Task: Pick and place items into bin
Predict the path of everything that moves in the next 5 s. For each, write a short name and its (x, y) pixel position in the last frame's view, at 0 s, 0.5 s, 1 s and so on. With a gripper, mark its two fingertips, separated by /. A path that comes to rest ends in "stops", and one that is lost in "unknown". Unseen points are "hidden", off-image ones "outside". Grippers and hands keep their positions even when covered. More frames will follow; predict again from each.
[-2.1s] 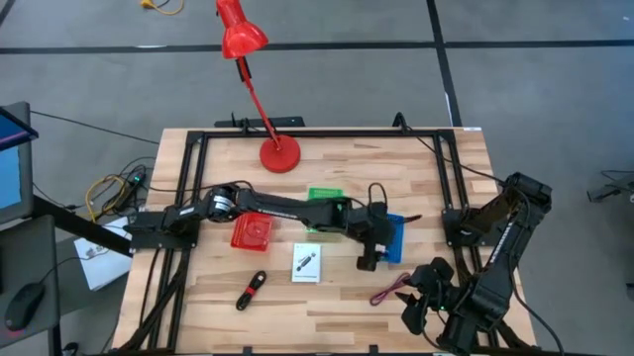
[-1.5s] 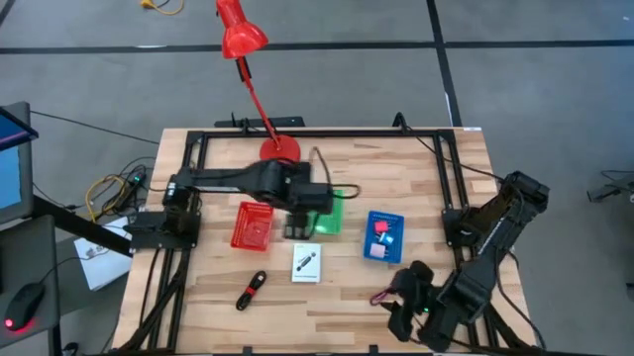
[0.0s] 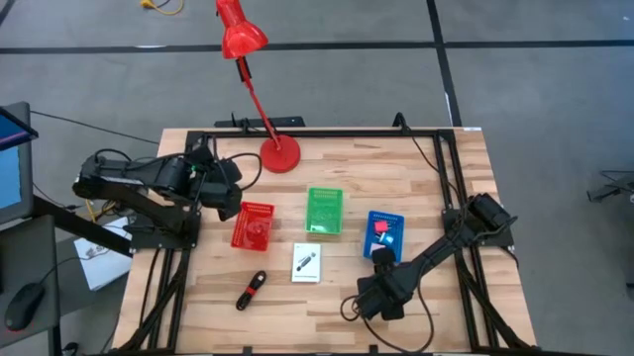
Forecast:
robot's left gripper: (227, 170)/(236, 186) (228, 172)/(236, 188) (232, 173)/(241, 189) (234, 175)/(243, 190) (236, 182)/(244, 198) (237, 189)/(244, 205) (235, 198)/(241, 214) (246, 259)/(250, 272) (251, 273)/(256, 285) (251, 283)/(256, 294) (256, 288)/(261, 299)
robot's right gripper: (384, 288)/(383, 276) (380, 287)/(380, 276) (371, 279)/(371, 277) (326, 237)/(327, 236) (319, 194)/(320, 193) (317, 206)/(322, 203) (306, 204)/(310, 200) (309, 223)/(312, 217) stops

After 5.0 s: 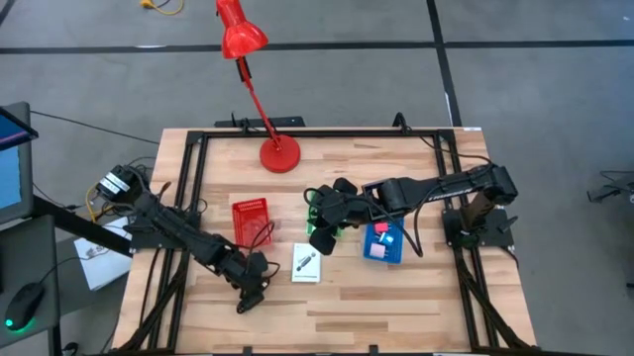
black cable with red strap: (254, 294) hidden hidden hidden hidden hidden hidden (331, 212) stops
robot's left gripper: (256, 288)/(261, 299) (250, 293)/(255, 305) (256, 289)/(259, 297) (267, 291)/(268, 293) (305, 231)/(305, 233) (325, 208)/(326, 209) (331, 208)/(333, 210) (328, 205)/(332, 211) (298, 181)/(301, 191) (256, 189)/(259, 198) (250, 200)/(253, 208)
robot's right gripper: (309, 220)/(312, 214) (309, 219)/(311, 213) (310, 219)/(312, 213) (322, 233)/(324, 226) (363, 243)/(367, 237) (370, 254)/(374, 248) (378, 262)/(382, 256) (377, 260)/(382, 255) (375, 255)/(379, 249) (333, 256)/(336, 250) (298, 269)/(301, 263)

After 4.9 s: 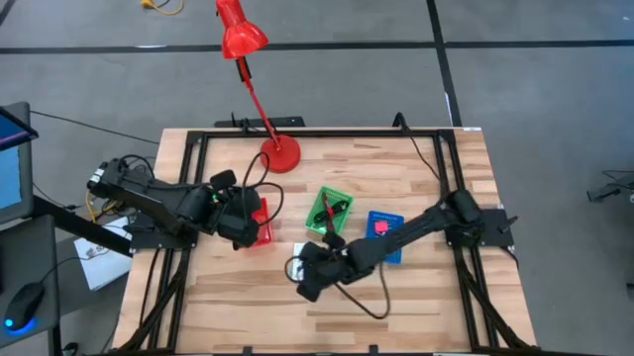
white booklet: (306, 262) (306, 263) (308, 263) (317, 269) (325, 275) (332, 280) (331, 280) (331, 283) (326, 286) (316, 284) (307, 279)
robot's left gripper: (250, 199)/(254, 208) (249, 201)/(253, 209) (249, 201)/(253, 209) (249, 201)/(253, 209) (257, 206)/(261, 215) (274, 220)/(278, 228) (297, 243)/(299, 250) (294, 254)/(296, 260) (298, 254)/(300, 260) (293, 253)/(295, 260) (293, 253)/(295, 260)
robot's right gripper: (303, 267)/(306, 261) (302, 280)/(304, 274) (305, 271)/(308, 266) (314, 284)/(317, 278) (339, 298)/(338, 291) (333, 310)/(333, 303) (334, 305)/(336, 299) (334, 314)/(335, 307) (319, 314)/(319, 307) (310, 315)/(309, 308) (330, 303)/(332, 297)

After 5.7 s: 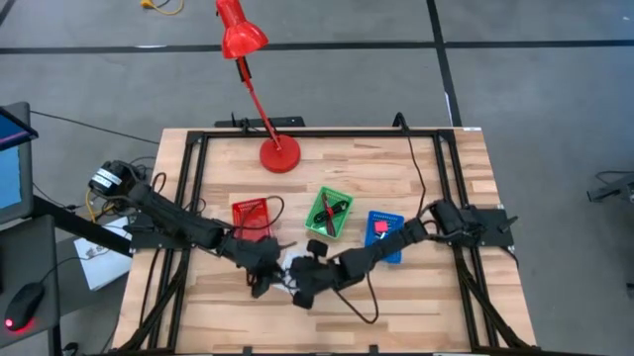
white booklet: (294, 273) (291, 269) (291, 269) (292, 269) (292, 271) (292, 270) (291, 268) (292, 269) (289, 276) (286, 280) (283, 280)
robot's left gripper: (287, 273)/(287, 280) (280, 284)/(280, 289) (279, 287)/(279, 290) (277, 285)/(277, 289) (277, 274)/(278, 282) (277, 273)/(278, 281) (277, 274)/(278, 281) (293, 278)/(295, 286) (290, 289)/(291, 296) (272, 287)/(273, 294) (269, 292)/(269, 296)
robot's right gripper: (291, 277)/(293, 271) (290, 279)/(292, 273) (295, 279)/(297, 273) (283, 280)/(286, 275) (300, 287)/(302, 284) (304, 287)/(304, 287) (292, 277)/(292, 277) (301, 249)/(301, 249) (303, 254)/(303, 254) (301, 285)/(301, 285) (299, 268)/(299, 268)

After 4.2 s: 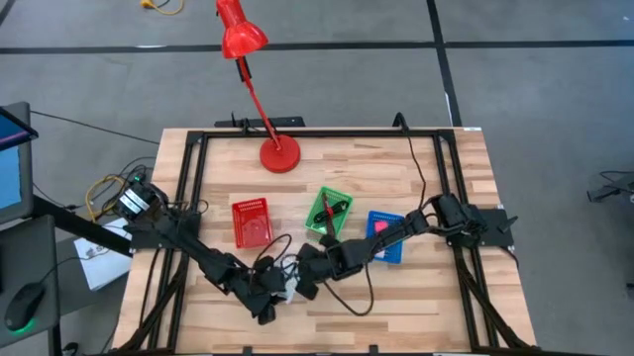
white booklet: (287, 280) (285, 280) (282, 280) (280, 278) (280, 276) (278, 276) (275, 280) (270, 282) (269, 281) (266, 281) (250, 239)
robot's left gripper: (285, 292)/(285, 299) (273, 288)/(273, 296) (266, 295)/(266, 296) (267, 293)/(267, 293) (264, 290)/(264, 290) (262, 289)/(262, 289) (260, 293)/(260, 293) (258, 295)/(258, 295) (260, 292)/(260, 292) (259, 290)/(259, 290) (247, 249)/(247, 249)
robot's right gripper: (305, 266)/(305, 266) (300, 287)/(300, 287) (297, 264)/(297, 264) (297, 273)/(297, 273) (296, 272)/(298, 268) (294, 278)/(297, 272) (293, 281)/(296, 276) (282, 284)/(284, 280) (276, 288)/(278, 285) (275, 286)/(276, 285) (256, 249)/(256, 247)

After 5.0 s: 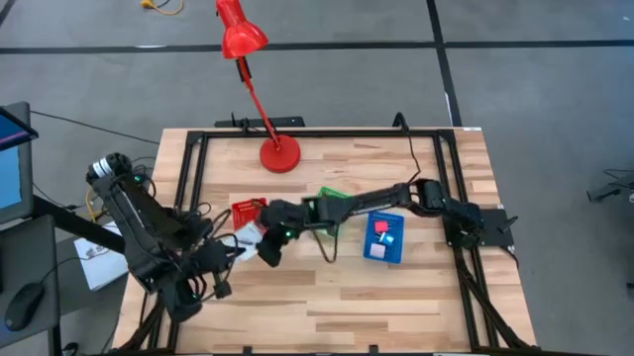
white booklet: (250, 239) (261, 218) (257, 216) (259, 220) (261, 222) (263, 225) (259, 220) (259, 220) (259, 220) (259, 221) (263, 228)
robot's left gripper: (247, 249)/(247, 249) (245, 249)/(245, 249) (242, 237)/(242, 237) (242, 238)/(242, 238) (241, 242)/(241, 242) stops
robot's right gripper: (256, 249)/(256, 247) (273, 221)/(273, 220) (267, 217)/(267, 216) (270, 225)/(270, 223) (271, 226)/(272, 223) (266, 223)/(266, 214) (258, 208)/(258, 201) (258, 210)/(258, 207) (259, 189)/(259, 189) (257, 198)/(257, 198) (263, 213)/(263, 213)

